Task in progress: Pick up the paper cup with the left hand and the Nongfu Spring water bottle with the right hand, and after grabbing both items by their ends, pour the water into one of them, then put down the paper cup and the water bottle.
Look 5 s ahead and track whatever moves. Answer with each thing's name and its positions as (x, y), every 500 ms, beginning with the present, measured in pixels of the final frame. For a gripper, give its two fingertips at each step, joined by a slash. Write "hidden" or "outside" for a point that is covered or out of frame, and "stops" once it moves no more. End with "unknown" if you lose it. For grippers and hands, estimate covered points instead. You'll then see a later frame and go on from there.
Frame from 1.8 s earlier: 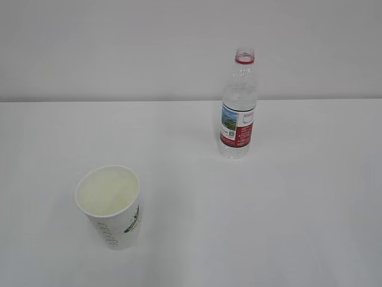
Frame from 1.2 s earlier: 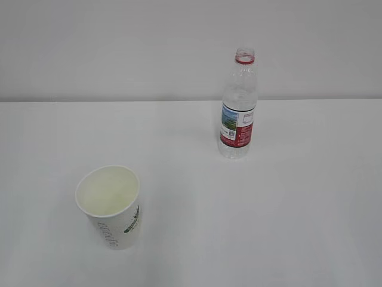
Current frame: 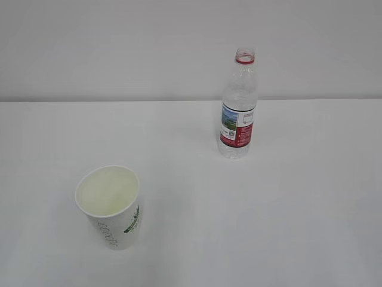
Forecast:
robot's left gripper: outside outside outside outside outside outside outside outside/(5, 68) outside/(20, 126) outside/(24, 184) (33, 203)/(56, 218)
robot's right gripper: outside outside outside outside outside outside (362, 28)/outside (328, 66)/(362, 57) (315, 95)/(347, 87) (308, 135)/(338, 125) (304, 156)/(333, 144)

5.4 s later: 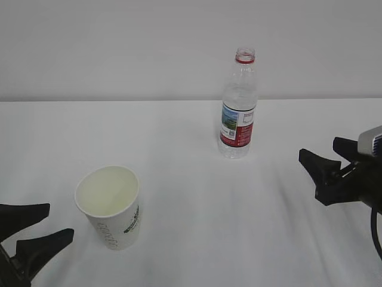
white paper cup: (110, 205) (110, 205) (110, 205) (110, 205) (110, 205) (110, 205) (111, 204) (115, 195) (121, 181) (119, 185) (121, 182)
robot's left gripper: (49, 213)/(69, 233) (53, 217)/(71, 236) (56, 217)/(73, 242) (70, 242)/(90, 277) (70, 226)/(92, 256) (78, 220)/(100, 251) (82, 217)/(103, 249) (90, 203)/(111, 234) (94, 173)/(117, 201) (100, 179)/(121, 206) (100, 185)/(120, 212)

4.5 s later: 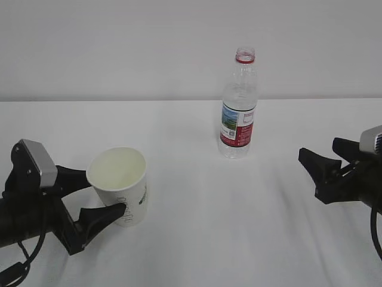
white paper cup: (119, 185) (121, 181) (122, 179) (125, 179) (131, 180) (126, 175) (118, 158) (110, 130) (104, 126) (98, 123) (98, 123)
robot's left gripper: (100, 180)/(121, 207) (100, 185)/(120, 212) (110, 185)/(128, 212) (122, 186)/(139, 214) (126, 187)/(142, 211) (123, 179)/(140, 201) (109, 160)/(128, 181) (109, 139)/(129, 162) (95, 132)/(116, 155) stops
robot's right gripper: (303, 159)/(332, 148) (303, 159)/(332, 148) (303, 159)/(332, 148) (303, 159)/(332, 148) (303, 159)/(332, 148) (303, 159)/(332, 148) (301, 160)/(329, 148) (296, 155)/(323, 144) (283, 143)/(312, 129) (264, 162)/(291, 145) (251, 149)/(274, 132)

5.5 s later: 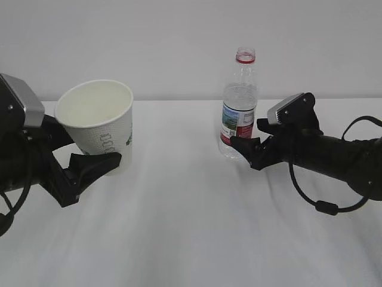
white paper cup: (98, 124) (98, 124) (98, 125) (98, 125) (97, 127) (97, 127) (99, 124) (110, 128) (117, 136) (135, 150) (164, 156)
clear water bottle with red label: (239, 106) (236, 107) (233, 107) (230, 108) (232, 106) (237, 96) (246, 71) (251, 59) (255, 52) (255, 53) (256, 58)
robot's left gripper: (94, 134)/(116, 157) (94, 134)/(115, 157) (94, 134)/(115, 157) (94, 134)/(115, 157) (92, 137)/(114, 160) (93, 135)/(115, 158) (94, 134)/(116, 157) (111, 139)/(130, 165) (118, 147)/(135, 174) (123, 154)/(137, 179) (163, 164)/(175, 191)
robot's right gripper: (233, 146)/(255, 129) (228, 138)/(249, 125) (210, 136)/(230, 122) (211, 136)/(227, 124) (212, 137)/(228, 125) (218, 130)/(234, 116) (224, 105)/(242, 89) (228, 94)/(247, 75) (228, 97)/(245, 76) (229, 104)/(244, 79) (233, 106)/(248, 82)

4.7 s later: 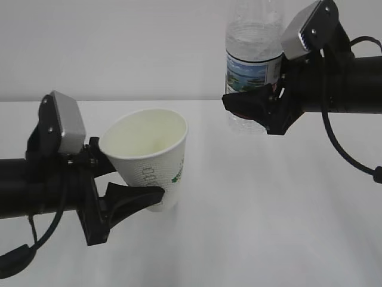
white paper cup: (147, 157) (177, 155) (183, 147) (188, 138) (191, 135) (192, 134) (192, 133) (195, 134) (196, 139) (198, 144) (199, 145)
clear water bottle with red label: (254, 55) (258, 60) (261, 62) (264, 64) (265, 62) (265, 59) (264, 56) (264, 47) (265, 51) (265, 42) (264, 40)
robot's left gripper: (145, 163)/(158, 191) (171, 160)/(181, 187) (172, 160)/(183, 187) (178, 149)/(189, 173) (184, 144)/(195, 169) (182, 137)/(195, 161) (184, 142)/(196, 167) (189, 145)/(200, 171) (189, 146)/(200, 172) (191, 151)/(201, 179) (193, 151)/(202, 178)
robot's right gripper: (229, 104)/(244, 80) (238, 107)/(254, 83) (246, 110)/(259, 82) (257, 112)/(268, 80) (263, 90)/(272, 57) (265, 90)/(270, 55) (267, 87)/(269, 52) (266, 67)/(268, 30) (270, 67)/(267, 30) (270, 59)/(267, 21) (271, 52)/(267, 14)

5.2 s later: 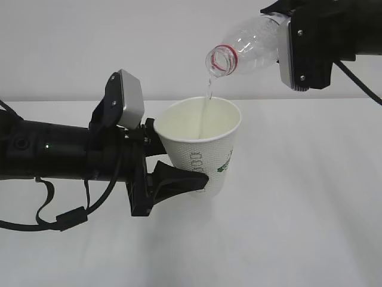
white paper cup: (199, 145) (198, 145) (199, 149) (199, 149) (199, 149) (199, 152) (199, 156) (199, 157) (198, 153) stops
robot's left gripper: (193, 151)/(202, 178) (191, 151)/(201, 178) (192, 155)/(200, 183) (191, 155)/(200, 183) (191, 155)/(200, 183) (191, 155)/(200, 184) (191, 161)/(198, 190) (190, 161)/(197, 190) (190, 159)/(198, 188) stops

